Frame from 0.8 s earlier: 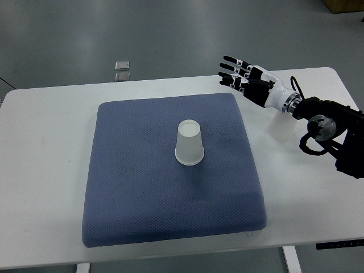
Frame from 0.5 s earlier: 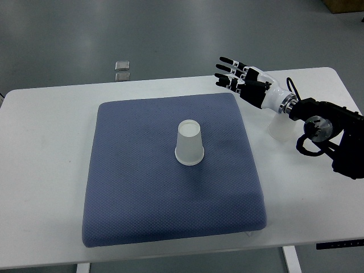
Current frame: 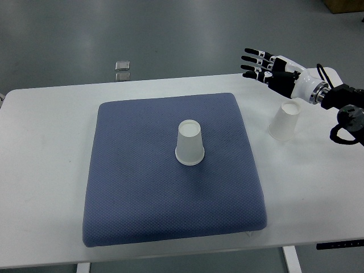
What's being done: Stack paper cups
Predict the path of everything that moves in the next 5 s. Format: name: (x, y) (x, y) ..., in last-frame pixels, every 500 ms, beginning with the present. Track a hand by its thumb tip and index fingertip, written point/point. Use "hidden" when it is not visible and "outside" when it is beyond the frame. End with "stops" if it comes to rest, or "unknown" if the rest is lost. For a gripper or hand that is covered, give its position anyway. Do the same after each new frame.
white paper cup: (284, 121) (284, 121) (284, 121) (285, 122) (286, 123) (286, 125) (247, 93) (203, 98) (195, 110) (194, 119) (191, 132)
five-fingered robot hand: (257, 76)/(245, 50) (279, 103)/(265, 72) (286, 120)/(272, 89) (284, 127)/(272, 101) (287, 129)/(275, 107) (285, 127)/(277, 113) (250, 96)/(237, 80) (209, 101)/(189, 87) (200, 114)/(180, 101) (199, 120)/(180, 108) (207, 106)/(189, 76)

